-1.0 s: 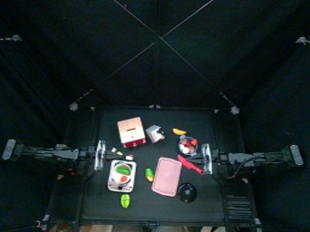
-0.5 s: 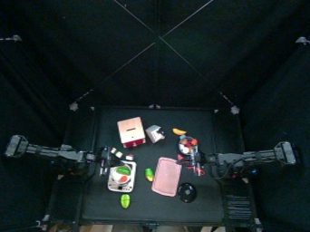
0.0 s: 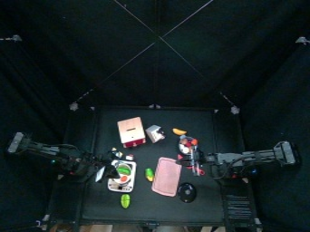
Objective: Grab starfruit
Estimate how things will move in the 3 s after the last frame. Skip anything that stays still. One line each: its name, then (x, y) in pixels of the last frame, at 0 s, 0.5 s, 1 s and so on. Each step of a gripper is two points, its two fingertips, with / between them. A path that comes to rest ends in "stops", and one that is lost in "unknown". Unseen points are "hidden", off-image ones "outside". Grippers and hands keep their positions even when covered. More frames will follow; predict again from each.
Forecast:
left gripper: (119, 178)/(120, 177) (117, 189)/(119, 187) (118, 197)/(124, 193) (119, 202)/(127, 196) (120, 204)/(129, 197) stops
right gripper: (176, 162)/(176, 163) (176, 162)/(176, 164) (176, 163)/(176, 164) (176, 165)/(176, 166) (176, 167)/(176, 169) (176, 169)/(176, 170) (175, 170)/(175, 171)

